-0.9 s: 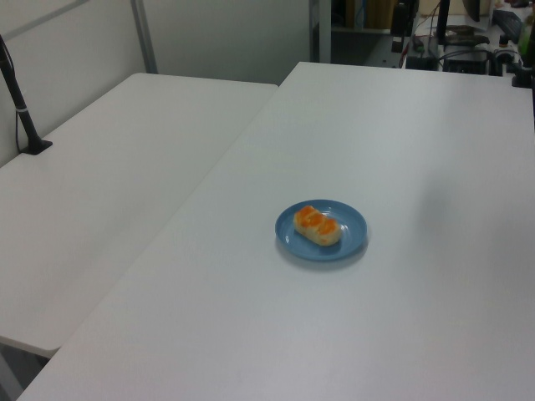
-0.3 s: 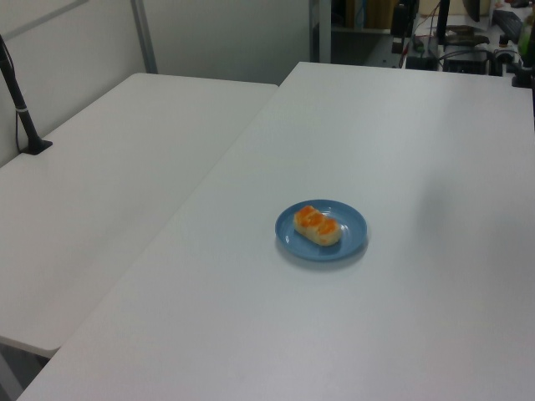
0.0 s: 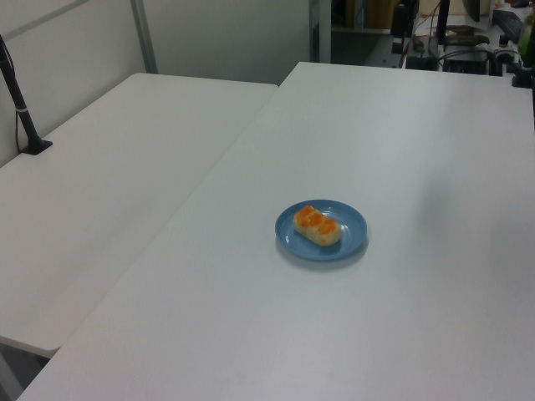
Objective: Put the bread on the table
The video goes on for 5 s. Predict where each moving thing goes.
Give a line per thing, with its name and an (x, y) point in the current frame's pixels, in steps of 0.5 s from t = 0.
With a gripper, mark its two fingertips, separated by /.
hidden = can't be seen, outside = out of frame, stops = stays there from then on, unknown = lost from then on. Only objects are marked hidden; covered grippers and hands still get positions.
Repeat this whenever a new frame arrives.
orange-topped bread loaf: (317, 226) (317, 226) (317, 226) (317, 226) (317, 226) (317, 226) (317, 227) (317, 226) (315, 221) (329, 193) (377, 136)
gripper: (406, 38)/(397, 54) (405, 40)/(396, 55) (405, 41)/(396, 55) (403, 45)/(394, 59) (368, 120)/(351, 136) (352, 171)/(331, 189) (336, 204)/(311, 221) (330, 218)/(310, 231) (318, 220)/(311, 224) (321, 190)/(318, 192) (377, 132)/(376, 133)

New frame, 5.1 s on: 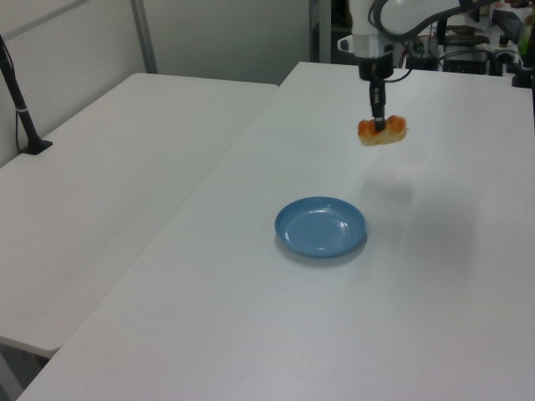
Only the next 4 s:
orange-topped bread loaf: (383, 131) (417, 123) (446, 119) (447, 124) stops
gripper: (381, 129)/(380, 130) (415, 122)/(415, 123) (444, 116)/(445, 118) (445, 122)/(445, 123) (451, 105)/(454, 112) (456, 81)/(455, 88) (454, 43)/(438, 47) (459, 20)/(439, 25) (424, 27)/(410, 36)

